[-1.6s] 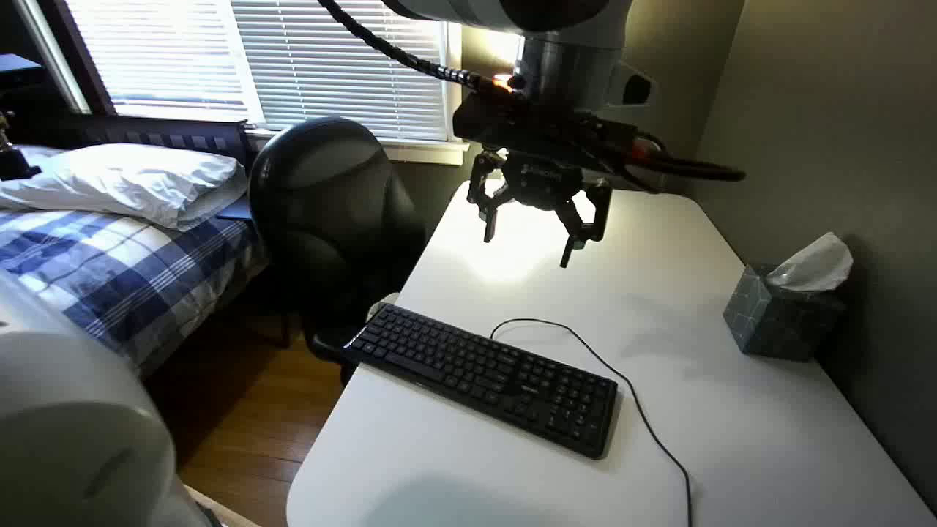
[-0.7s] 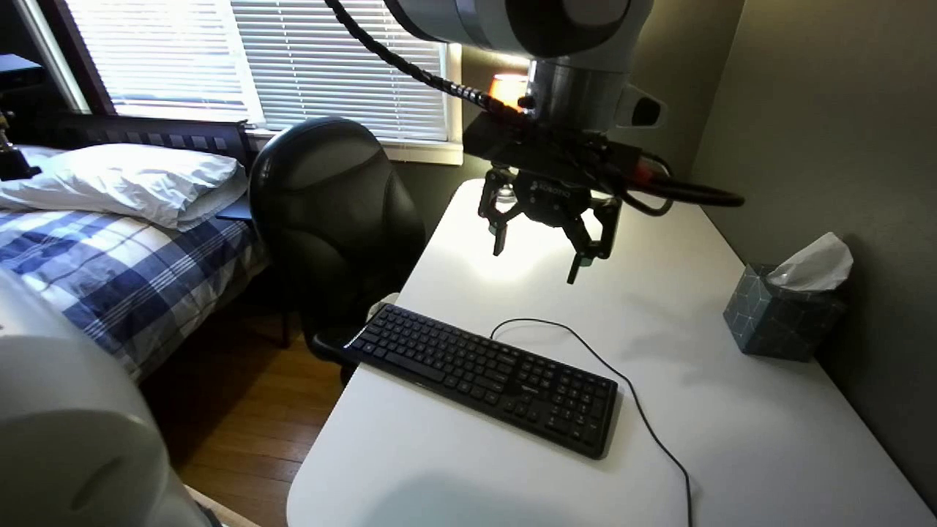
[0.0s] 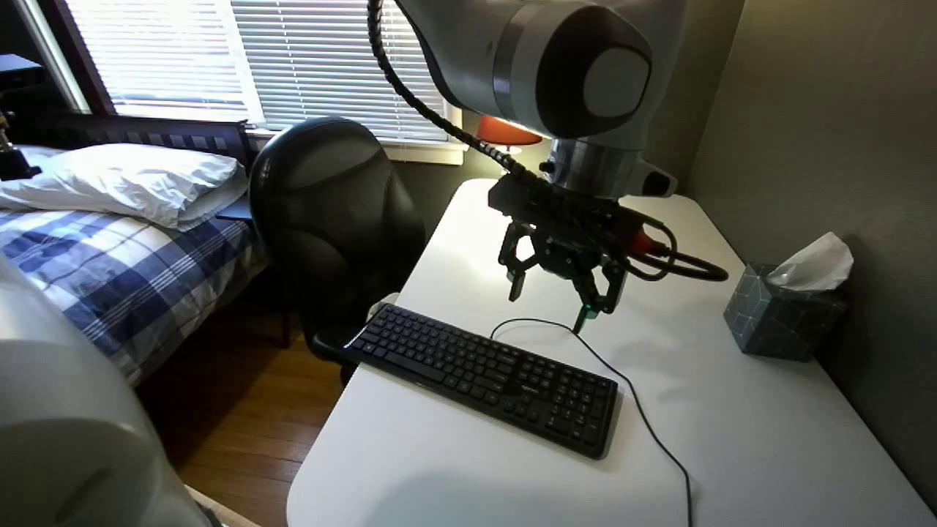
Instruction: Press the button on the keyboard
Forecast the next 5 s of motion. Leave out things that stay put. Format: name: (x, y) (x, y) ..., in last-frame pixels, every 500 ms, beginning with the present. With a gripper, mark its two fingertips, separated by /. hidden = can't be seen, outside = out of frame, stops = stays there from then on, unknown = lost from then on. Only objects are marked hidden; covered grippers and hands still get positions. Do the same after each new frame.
gripper: (576, 330)/(517, 302) (566, 350)/(542, 337) (564, 359)/(563, 358) (572, 371)/(572, 371) (575, 382)/(575, 382) (579, 387)/(579, 387) (580, 389)/(579, 389) (582, 394)/(582, 393) (587, 401)/(586, 400) (592, 406)/(592, 406) (591, 408)/(590, 407)

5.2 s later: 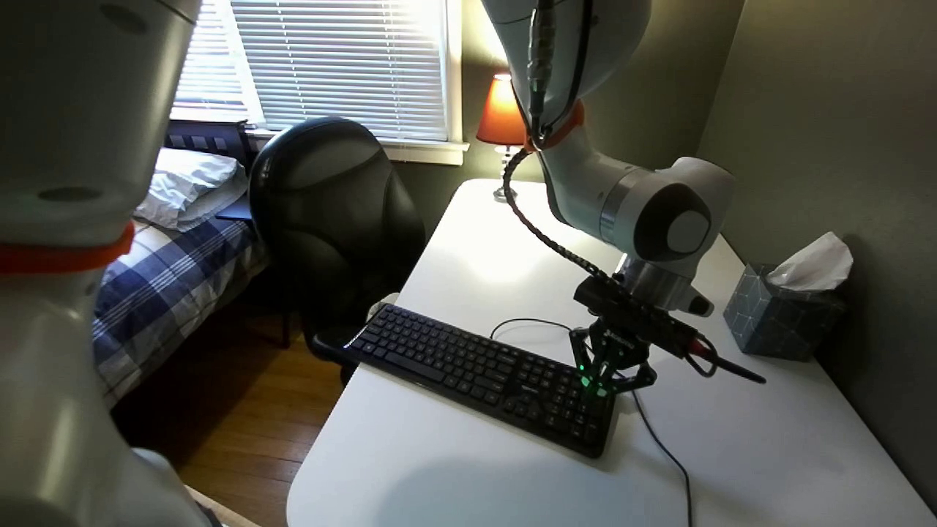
gripper: (588, 406)/(587, 405) (586, 400)/(586, 400) (585, 401)/(585, 400) (586, 401)/(585, 400) (585, 402)/(584, 402) (585, 402)/(585, 402) (586, 401)/(585, 401) (586, 400)/(585, 400) (587, 395)/(587, 395) (597, 393)/(578, 381) (614, 388)/(565, 359)

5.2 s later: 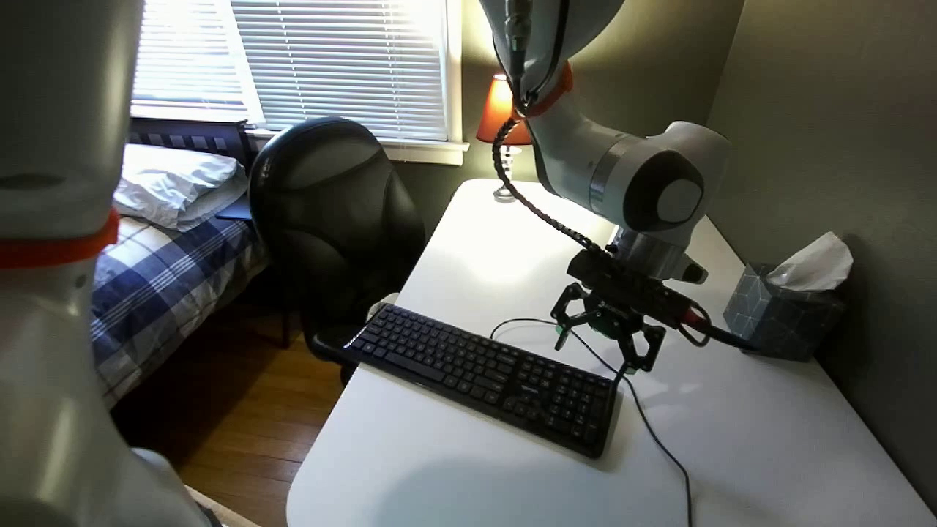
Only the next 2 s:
gripper: (615, 384)/(561, 352) (611, 376)/(558, 346) (613, 370)/(558, 341) (615, 368)/(559, 338) (625, 362)/(567, 332)

